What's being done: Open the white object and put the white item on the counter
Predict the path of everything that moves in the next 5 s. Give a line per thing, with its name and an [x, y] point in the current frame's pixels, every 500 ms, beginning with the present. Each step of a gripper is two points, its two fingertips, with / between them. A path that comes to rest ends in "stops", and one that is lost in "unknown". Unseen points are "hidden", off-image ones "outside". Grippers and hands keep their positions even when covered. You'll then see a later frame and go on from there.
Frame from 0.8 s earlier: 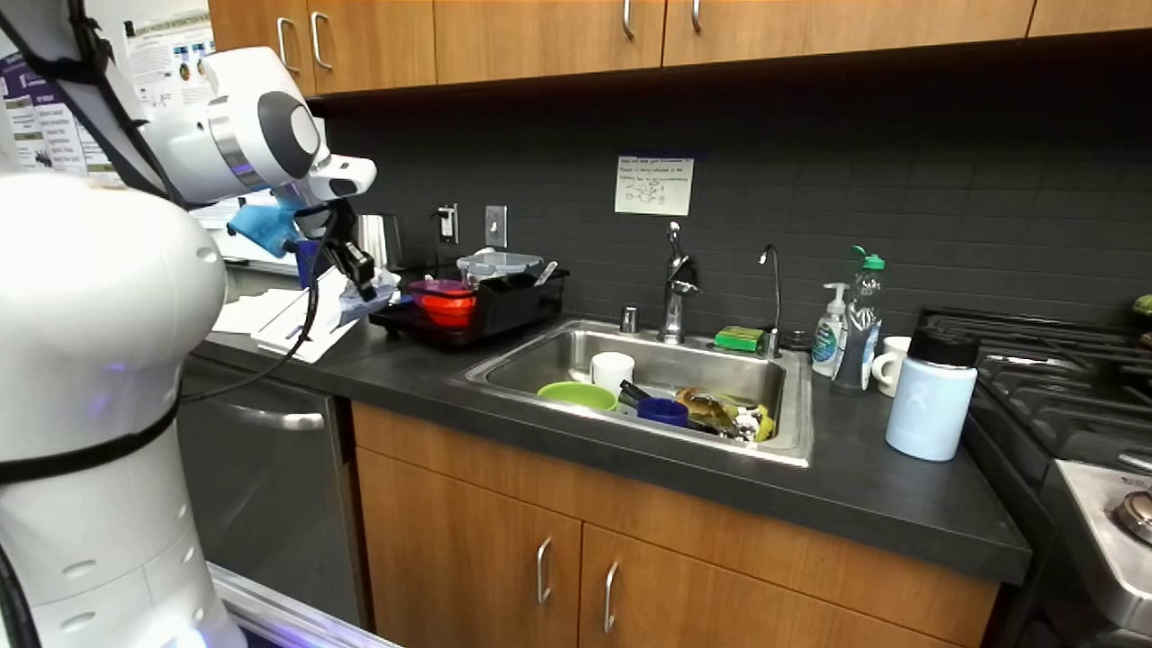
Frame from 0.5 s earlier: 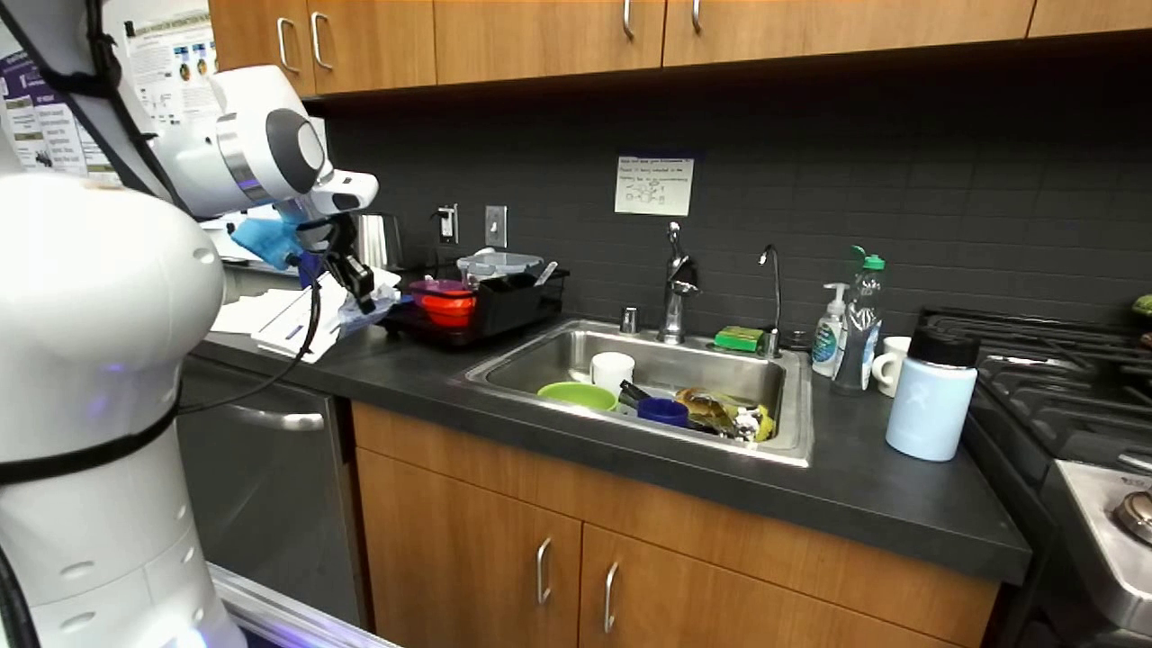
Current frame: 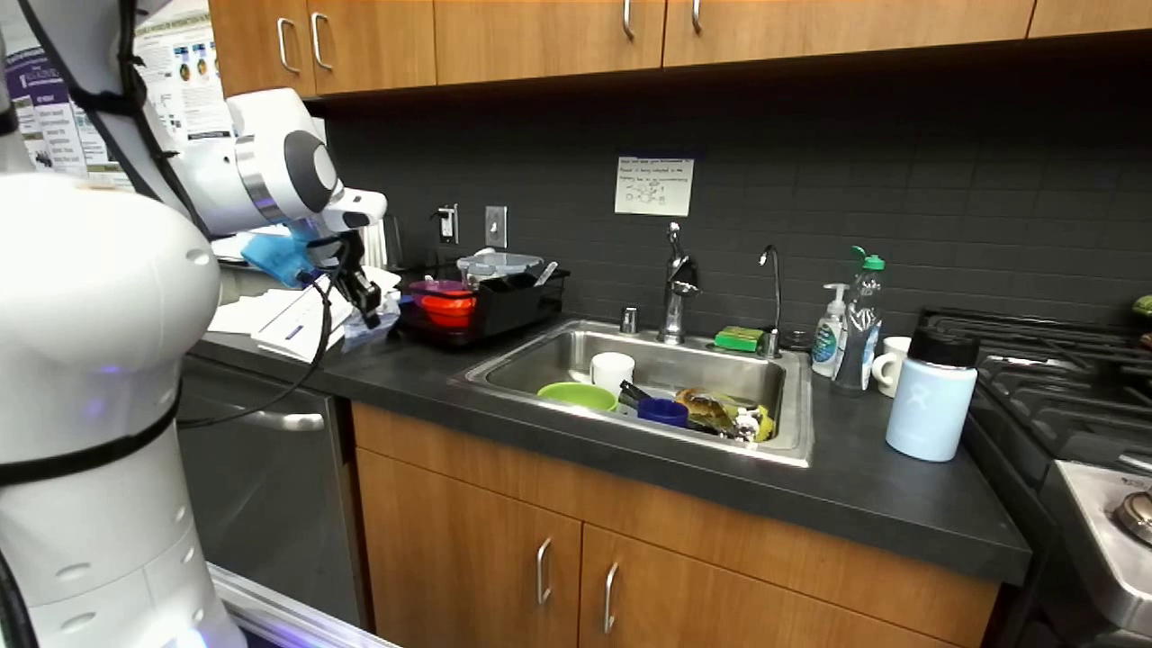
crumpled white tissue: [373, 326] [383, 336] [385, 335] [386, 334] [387, 333] [392, 339] [397, 346] stops
gripper: [375, 328]/[374, 327] [388, 342]/[387, 342] [392, 340]/[391, 339] [392, 332]/[391, 332] [394, 335]/[393, 334] [407, 342]/[405, 341] [423, 348]/[410, 338] [427, 338]/[397, 323] [417, 332]/[385, 319] [382, 336]/[347, 323] [355, 305]/[316, 298]

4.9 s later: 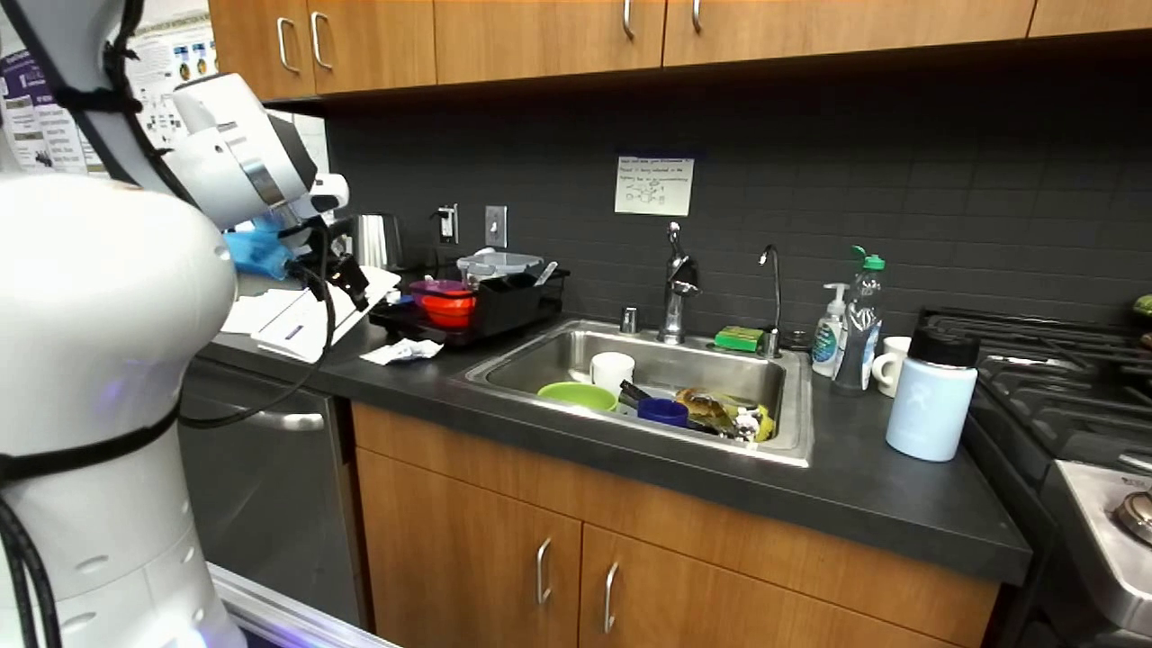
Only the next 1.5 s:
gripper: [365, 311]/[327, 302] [317, 290]/[270, 292] [281, 265]/[216, 274] [285, 266]/[213, 274]

